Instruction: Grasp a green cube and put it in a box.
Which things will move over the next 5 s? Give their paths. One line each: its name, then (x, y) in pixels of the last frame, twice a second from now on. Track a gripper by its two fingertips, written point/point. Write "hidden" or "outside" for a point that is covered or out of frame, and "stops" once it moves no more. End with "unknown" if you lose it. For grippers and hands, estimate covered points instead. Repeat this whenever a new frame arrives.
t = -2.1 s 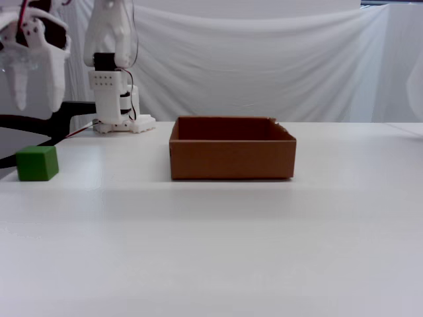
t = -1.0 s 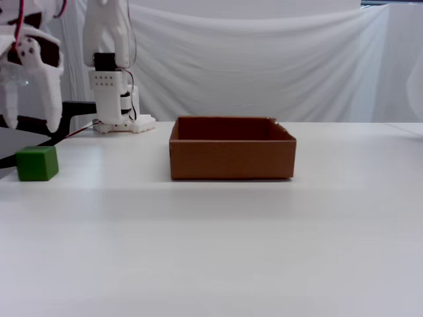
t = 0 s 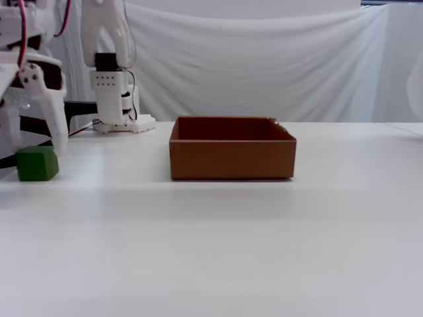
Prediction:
green cube: (38, 163) (37, 163) (37, 164) (36, 164) (62, 142) (130, 101) (196, 96) (229, 127) (229, 138) (227, 143) (227, 143)
white robot gripper: (17, 152)/(60, 156) (18, 155)/(58, 160) (19, 158)/(57, 164) (20, 160)/(55, 168) (47, 140)/(80, 147) (116, 102)/(149, 104) (180, 101)/(212, 98) (213, 131)/(244, 129) (213, 141)/(243, 139) (202, 108)/(236, 106) (81, 92)/(105, 93)

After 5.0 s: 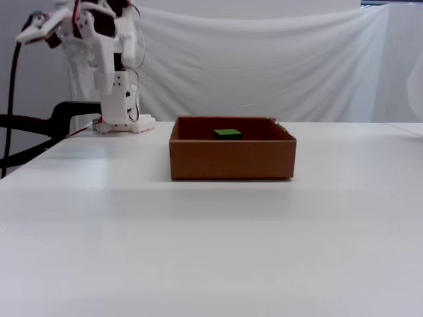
white robot gripper: (81, 92)/(105, 93) (92, 136)/(109, 136) (89, 133)/(106, 128) stops

